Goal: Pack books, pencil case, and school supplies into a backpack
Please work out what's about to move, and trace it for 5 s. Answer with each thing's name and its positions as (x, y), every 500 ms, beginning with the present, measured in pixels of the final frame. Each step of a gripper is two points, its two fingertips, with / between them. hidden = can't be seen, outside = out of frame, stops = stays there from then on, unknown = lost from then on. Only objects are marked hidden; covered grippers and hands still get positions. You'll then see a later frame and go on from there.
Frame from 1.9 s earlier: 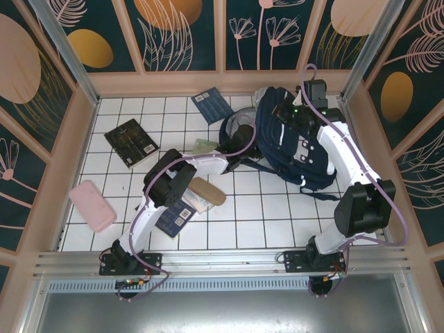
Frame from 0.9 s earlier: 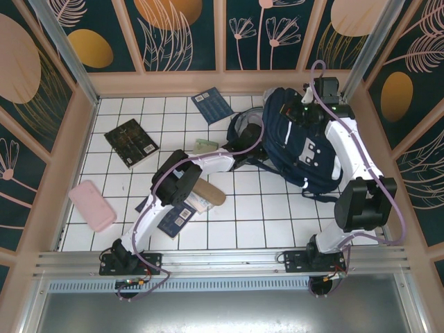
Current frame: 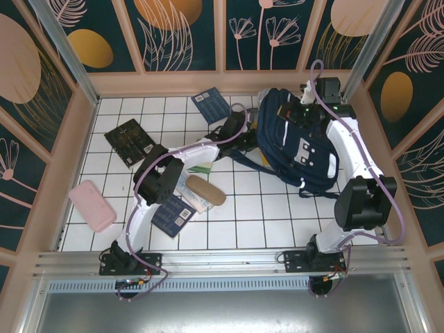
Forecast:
navy backpack: (288, 142) (288, 141) (289, 137) (292, 146) (296, 154) (297, 154) (296, 152) (294, 151) stops
yellow book: (273, 144) (273, 145) (272, 145) (277, 148) (282, 151) (282, 151) (281, 150) (282, 150) (282, 149) hidden hidden
left gripper: (260, 133)/(263, 142) (262, 140)/(264, 149) (262, 146)/(263, 156) (257, 144)/(258, 154) (251, 143)/(252, 152) (262, 147)/(263, 155) (273, 151)/(274, 159) (275, 151)/(274, 160) (275, 150)/(274, 159) stops
right gripper: (278, 110)/(280, 114) (276, 108)/(277, 112) (272, 99)/(273, 104) (279, 119)/(280, 124) (286, 138)/(287, 143) (288, 137)/(289, 142) (287, 132)/(288, 137) (281, 132)/(282, 136) stops

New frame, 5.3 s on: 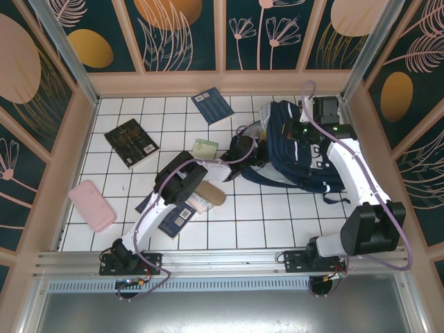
teal-blue book: (212, 106) (212, 106) (212, 106) (212, 106) (212, 106) (212, 106) (212, 106) (212, 106) (210, 110) (207, 115) (205, 128)
left gripper: (272, 145)/(273, 154) (272, 139)/(273, 147) (277, 144)/(278, 151) (261, 135)/(262, 144) (244, 127)/(246, 137) (225, 121)/(226, 130) (196, 115)/(199, 123) (181, 114)/(185, 122) (178, 116)/(182, 124) (181, 121)/(184, 128) (187, 123)/(183, 135)
right gripper: (282, 128)/(283, 133) (282, 124)/(283, 129) (280, 125)/(280, 130) (274, 129)/(275, 134) (271, 137)/(272, 142) (279, 160)/(278, 168) (252, 131)/(251, 139) (229, 112)/(228, 119) (217, 113)/(217, 120) (211, 123)/(211, 130) (201, 132)/(201, 139)

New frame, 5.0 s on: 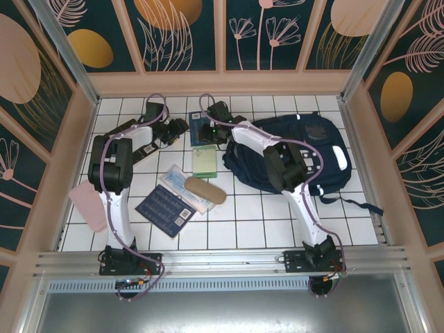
navy backpack: (289, 153) (289, 153) (289, 153) (289, 153) (289, 153) (289, 153) (289, 153) (283, 150) (277, 148) (275, 145) (274, 141)
teal-blue book: (205, 128) (205, 128) (206, 127) (208, 125) (206, 122) (204, 115) (203, 108) (204, 114) (205, 120) hidden hidden
left gripper: (187, 123)/(183, 135) (192, 124)/(182, 139) (195, 123)/(187, 137) (200, 124)/(192, 136) (204, 126)/(197, 133) (203, 120)/(197, 127) (201, 115)/(198, 121) (202, 122)/(199, 127) (203, 128)/(200, 134) (222, 133)/(220, 139) (246, 137)/(245, 143)
right gripper: (201, 132)/(201, 139) (212, 124)/(212, 131) (212, 123)/(212, 130) (214, 122)/(214, 129) (217, 126)/(218, 134) (228, 137)/(230, 145) (239, 148)/(243, 157) (244, 143)/(247, 150) (248, 138)/(250, 142) (253, 131)/(255, 135) (258, 124)/(259, 129)

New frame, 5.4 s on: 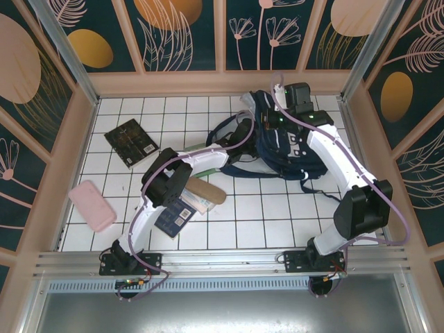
black book: (132, 144) (132, 144) (132, 144) (132, 144) (132, 144) (134, 144) (139, 147) (144, 149) (149, 151) (149, 151) (145, 149)
left gripper: (266, 141)/(264, 146) (262, 140)/(259, 150) (246, 133)/(246, 144) (206, 128)/(209, 138) (171, 129)/(174, 139) (159, 135)/(160, 144) (162, 144)/(159, 154) (155, 153)/(150, 163) (147, 161)/(142, 172) stops
right gripper: (262, 119)/(263, 123) (263, 118)/(264, 123) (261, 120)/(261, 125) (243, 125)/(244, 132) (210, 129)/(211, 139) (183, 134)/(185, 143) (175, 137)/(177, 146) (170, 143)/(172, 152) (164, 148)/(166, 157) (164, 147)/(166, 157) (161, 147)/(163, 155)

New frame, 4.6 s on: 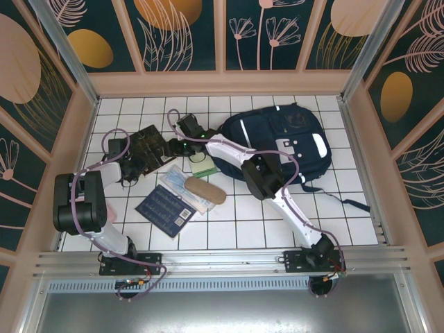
black book: (149, 151) (144, 148) (157, 135) (170, 121) (175, 109) (170, 105) (172, 112) (174, 118) (175, 120) (192, 123) (228, 128)
left gripper: (146, 163)/(140, 173) (146, 162)/(140, 173) (149, 147)/(143, 163) (152, 133)/(146, 154) (163, 123)/(157, 147) (165, 116)/(159, 131) (167, 119)/(162, 129) (168, 123)/(164, 133) (170, 125)/(165, 134) (186, 129)/(181, 137) (221, 133)/(216, 141)
right gripper: (164, 146)/(166, 157) (160, 147)/(162, 155) (169, 139)/(171, 146) (177, 131)/(180, 137) (180, 123)/(182, 127) (179, 121)/(181, 126) (204, 116)/(204, 125) (222, 133)/(225, 142) (227, 148)/(231, 153) (239, 135)/(242, 139) (255, 117)/(256, 121)

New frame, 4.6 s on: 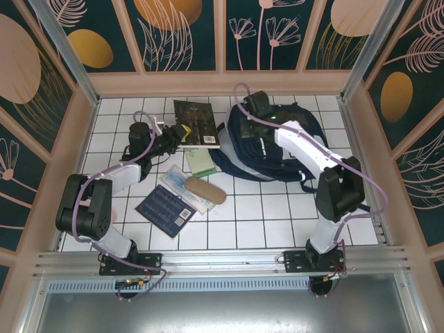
black book: (196, 124) (236, 129) (251, 131) hidden hidden hidden hidden hidden hidden hidden hidden
navy book with white text: (166, 211) (166, 211) (166, 211) (166, 211) (166, 211) (166, 211) (166, 211) (164, 205) (159, 190) (157, 185) (156, 182)
left gripper: (190, 130)/(185, 138) (228, 134)/(223, 142) (252, 137)/(248, 144) (261, 138)/(256, 148) (243, 137)/(238, 149) (210, 135)/(211, 145) (184, 162)/(180, 172) (169, 187)/(159, 199) (163, 181)/(154, 190) (161, 156)/(152, 166) (159, 133)/(151, 143)
right gripper: (242, 130)/(244, 135) (258, 113)/(259, 118) (260, 109)/(261, 114) (261, 109)/(262, 114) (258, 112)/(259, 117) (248, 120)/(248, 125) (230, 123)/(231, 131) (214, 125)/(215, 135) (206, 127)/(207, 137) (193, 133)/(194, 142) (181, 137)/(182, 146)

